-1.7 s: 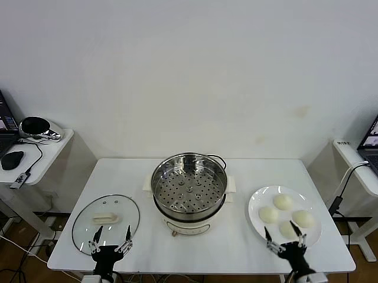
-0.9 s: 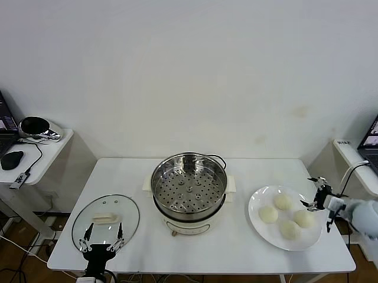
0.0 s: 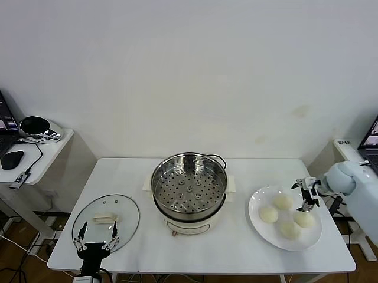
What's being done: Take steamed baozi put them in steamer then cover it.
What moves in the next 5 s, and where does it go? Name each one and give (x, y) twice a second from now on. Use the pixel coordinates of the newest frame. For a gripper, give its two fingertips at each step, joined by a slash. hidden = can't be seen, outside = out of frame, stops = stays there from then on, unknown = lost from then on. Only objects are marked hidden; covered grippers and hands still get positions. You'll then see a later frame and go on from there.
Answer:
white steamed baozi: (283, 202) (283, 202) (282, 196) (280, 186) (279, 177) (241, 146) (207, 152) (189, 164) (189, 167) (189, 170) (189, 170)
robot's left gripper: (87, 221)/(116, 221) (86, 221)/(114, 220) (85, 221)/(113, 220) (84, 219)/(113, 219) (86, 217)/(114, 217) (79, 214)/(108, 213) (69, 214)/(100, 212) (67, 214)/(98, 212) (66, 214)/(97, 212) (69, 212)/(100, 211) (74, 208)/(104, 207)
robot's right gripper: (289, 191)/(293, 211) (284, 191)/(288, 210) (283, 194)/(286, 209) (283, 189)/(286, 202) (270, 157)/(274, 170) (221, 137)/(229, 150) (187, 152)/(200, 160) (183, 165)/(197, 169) (181, 166)/(198, 170) (187, 151)/(206, 162) (246, 158)/(259, 179)

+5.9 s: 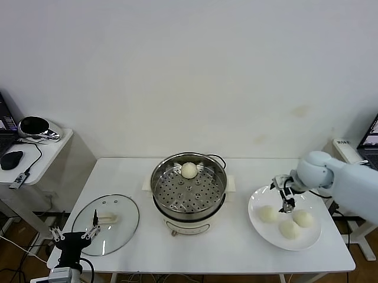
white steamed baozi: (268, 214) (268, 214) (269, 207) (271, 196) (248, 174) (202, 166) (179, 176) (176, 180) (173, 184) stops
robot's left gripper: (65, 210)/(96, 208) (64, 212)/(95, 210) (65, 212)/(96, 210) (66, 210)/(97, 209) (70, 210)/(101, 210) stops
robot's right gripper: (273, 194)/(280, 215) (270, 203)/(276, 223) (268, 206)/(272, 221) (272, 190)/(276, 205) (238, 154)/(240, 170) (190, 161)/(192, 177) (175, 174)/(176, 189) (174, 174)/(175, 193) (199, 160)/(203, 181) (257, 171)/(265, 193) (284, 202)/(296, 224)

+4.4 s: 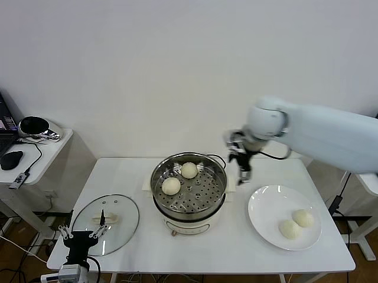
white steamed baozi: (289, 229) (289, 229) (289, 229) (289, 229) (289, 228) (278, 215) (250, 185) (216, 163) (188, 189) (187, 200) (188, 201)
robot's left gripper: (74, 209)/(104, 209) (72, 209)/(102, 209) (70, 211)/(100, 210) (70, 210)/(100, 210) (69, 210)/(99, 210) (68, 210)/(99, 209) (66, 208)/(97, 208) (62, 208)/(94, 207) (58, 208)/(90, 207) stops
robot's right gripper: (247, 166)/(254, 188) (282, 196)/(293, 218) (289, 215)/(300, 238) (291, 218)/(299, 240) (288, 219)/(295, 238) (287, 212)/(293, 228) (261, 163)/(266, 179) (203, 160)/(213, 175) (181, 188)/(197, 197) (180, 197)/(198, 204) (177, 190)/(199, 199)

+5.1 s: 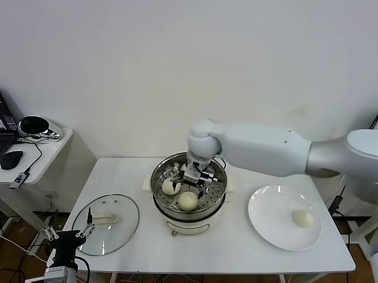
white steamed baozi: (303, 218) (303, 218) (303, 218) (303, 218) (303, 218) (303, 216) (302, 213) (272, 193) (234, 167) (222, 168) (215, 175)
robot's left gripper: (58, 208)/(90, 206) (62, 204)/(93, 204) (66, 202)/(97, 202) (66, 204)/(97, 204) (65, 205)/(96, 205) (65, 204)/(96, 204) (66, 203)/(97, 203) (71, 201)/(102, 202) (73, 204)/(103, 204) (69, 204)/(100, 204) (68, 204)/(99, 204)
robot's right gripper: (179, 186)/(201, 196) (223, 163)/(237, 184) (272, 179)/(278, 201) (300, 196)/(304, 217) (308, 206)/(312, 226) (305, 208)/(308, 226) (305, 207)/(308, 221) (285, 175)/(287, 190) (234, 155)/(235, 170) (207, 165)/(208, 180) (211, 174)/(212, 188)

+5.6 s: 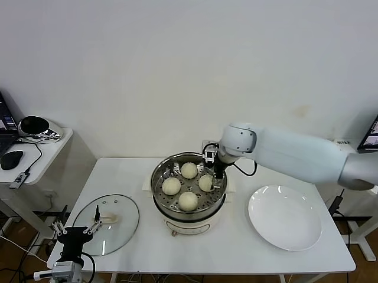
glass lid with cream handle: (106, 225) (106, 225) (106, 225) (106, 225) (106, 225) (106, 225) (106, 224) (105, 224) (103, 225) (98, 224) (85, 204)
robot's left gripper: (67, 204)/(98, 204) (68, 204)/(99, 204) (75, 204)/(105, 204) (74, 209)/(99, 217) (95, 211)/(104, 225) (98, 205)/(103, 219) (98, 196)/(101, 210) (99, 194)/(102, 207) (100, 202)/(102, 207) (96, 201)/(97, 202) (76, 182)/(77, 184)
robot's right gripper: (213, 167)/(213, 188) (205, 156)/(199, 178) (214, 152)/(197, 170) (271, 166)/(246, 173) (331, 184)/(300, 184) (359, 193)/(325, 191) (365, 197)/(330, 194) (363, 198)/(329, 196) (358, 198)/(325, 196) (349, 197)/(316, 196) (341, 195)/(309, 195)

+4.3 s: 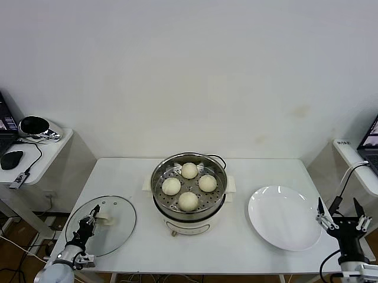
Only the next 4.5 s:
glass lid with cream handle: (101, 226) (91, 214) (94, 192) (124, 177) (158, 174) (181, 177) (185, 180) (190, 183) stops
robot's left gripper: (99, 203)/(100, 205) (86, 193)/(87, 195) (74, 164)/(76, 166) (113, 151)/(114, 153) (151, 148)/(152, 150) (177, 151)/(177, 153) (184, 157)/(184, 158) (187, 159)/(187, 160) (181, 156)/(184, 166) (146, 166)/(162, 182)
robot's right gripper: (353, 197)/(320, 196) (345, 195)/(313, 195) (335, 196)/(304, 196) (323, 197)/(293, 198) (309, 198)/(280, 199) (304, 198)/(276, 200) (304, 199)/(276, 201) (304, 200)/(276, 202) (304, 200)/(276, 202) (298, 202)/(271, 205)

